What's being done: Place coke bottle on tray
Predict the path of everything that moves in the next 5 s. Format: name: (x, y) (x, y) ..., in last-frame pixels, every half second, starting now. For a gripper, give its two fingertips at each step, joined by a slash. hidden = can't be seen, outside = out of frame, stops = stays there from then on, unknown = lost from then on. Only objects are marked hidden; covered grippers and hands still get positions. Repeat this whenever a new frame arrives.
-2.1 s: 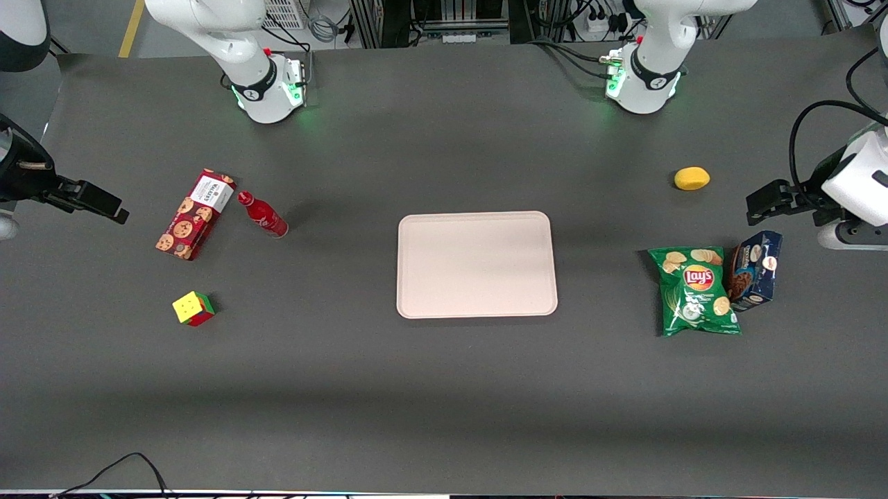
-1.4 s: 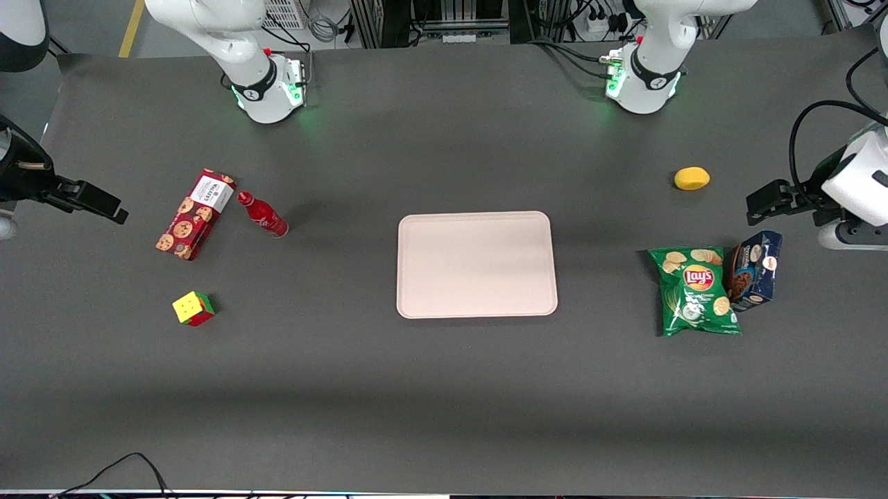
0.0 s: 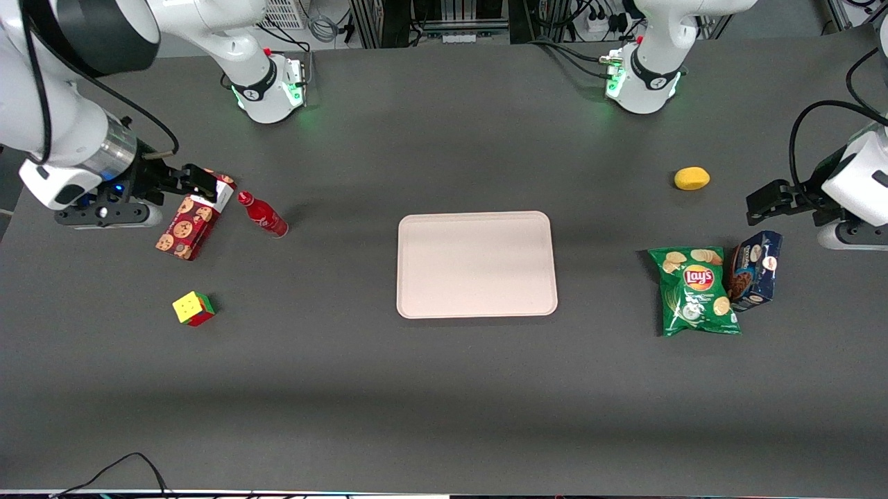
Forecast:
red coke bottle: (264, 215) (264, 215) (264, 215) (264, 215) (264, 215) (264, 215) (264, 215) (264, 215) (255, 214) (260, 200) (273, 179)
gripper: (164, 200)/(214, 198) (198, 214)/(240, 211) (216, 219)/(255, 217) (224, 212)/(261, 210) (226, 209)/(263, 207) (227, 207)/(264, 205) (233, 208)/(262, 206) (243, 209)/(257, 208) (241, 207)/(254, 206) (192, 181)/(208, 179) (176, 159)/(195, 155)

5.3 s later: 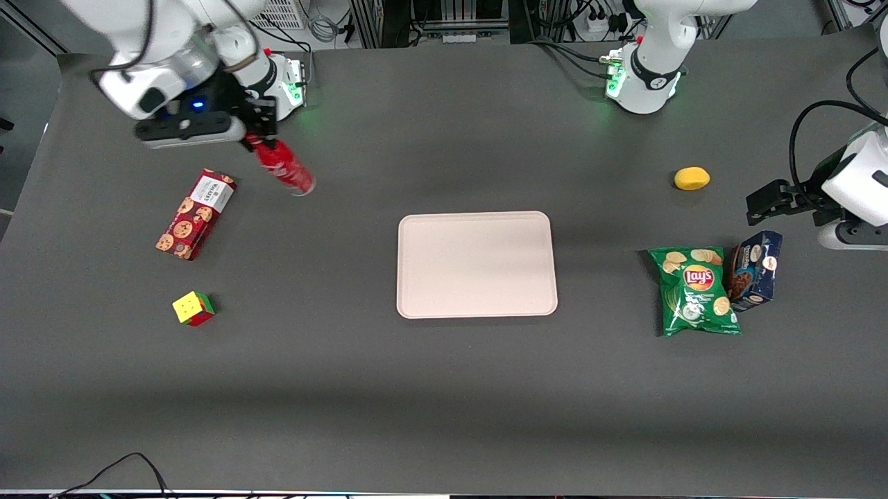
red coke bottle: (282, 165) (337, 199) (392, 232) (412, 245) stops
gripper: (250, 149)/(269, 146) (355, 169)/(372, 168) (393, 228)/(409, 227) (399, 241)/(414, 240) (403, 245)/(417, 244) (389, 245)/(428, 243) (379, 242)/(421, 240) (233, 201)/(288, 197) (129, 226)/(176, 234) (90, 221)/(132, 235) (31, 197)/(73, 213)

